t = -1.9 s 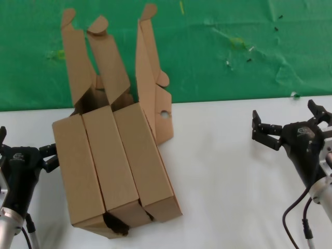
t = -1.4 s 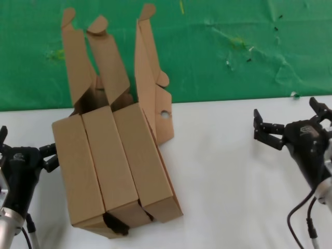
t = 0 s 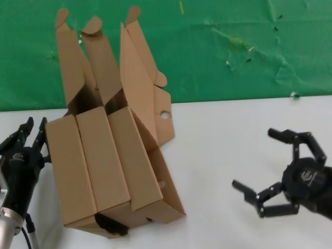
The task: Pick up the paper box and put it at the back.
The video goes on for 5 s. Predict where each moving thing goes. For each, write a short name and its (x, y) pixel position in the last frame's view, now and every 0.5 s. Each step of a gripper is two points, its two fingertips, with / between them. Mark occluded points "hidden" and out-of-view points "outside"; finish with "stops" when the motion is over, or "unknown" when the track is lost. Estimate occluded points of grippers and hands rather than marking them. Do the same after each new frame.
brown cardboard box with open lid: (145, 139) (145, 139) (145, 139) (145, 139) (145, 139) (150, 135) (161, 130) (174, 116) (219, 76) (262, 38) (279, 24)
brown cardboard box with open lid: (107, 143) (107, 143) (107, 143) (107, 143) (107, 143) (112, 142) (117, 142) (120, 142) stops
brown cardboard box with open lid: (78, 147) (78, 147) (78, 147) (78, 147) (78, 147) (80, 147) (84, 147) stops
robot's left gripper: (21, 124)/(39, 124) (27, 123)/(33, 123) stops
robot's right gripper: (236, 180)/(271, 130) (207, 221)/(227, 159) (187, 229)/(199, 165) (171, 224)/(181, 167) (162, 225)/(168, 181) (160, 220)/(162, 197) (169, 207)/(170, 201) (178, 190)/(178, 185) (203, 154)/(204, 150) (256, 99)/(257, 95) (272, 85)/(273, 81)

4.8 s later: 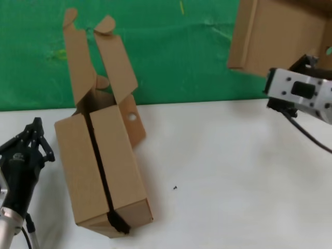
brown cardboard box with open lid: (285, 18) (269, 33) (253, 46) (245, 44) (241, 49) (245, 45) (245, 46) (241, 47) (240, 48) (238, 49) (237, 49)
robot's right gripper: (275, 82)/(276, 78) (259, 95)/(260, 91) (249, 102)/(249, 99) (243, 98)/(243, 95) (239, 102)/(239, 99) (237, 98)/(238, 94) (237, 100)/(238, 96) (237, 99)/(237, 95) (238, 94)/(238, 85) (238, 104)/(239, 76) (217, 99)/(228, 54)

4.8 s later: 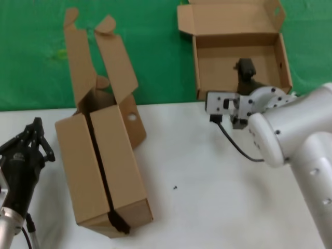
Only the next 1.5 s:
robot's left gripper: (28, 123)/(32, 123) (28, 123)/(32, 123) (27, 123)/(33, 123) (19, 125)/(41, 124)
robot's right gripper: (229, 109)/(234, 68) (183, 77)/(214, 24) (172, 76)/(211, 22) (171, 83)/(215, 35)

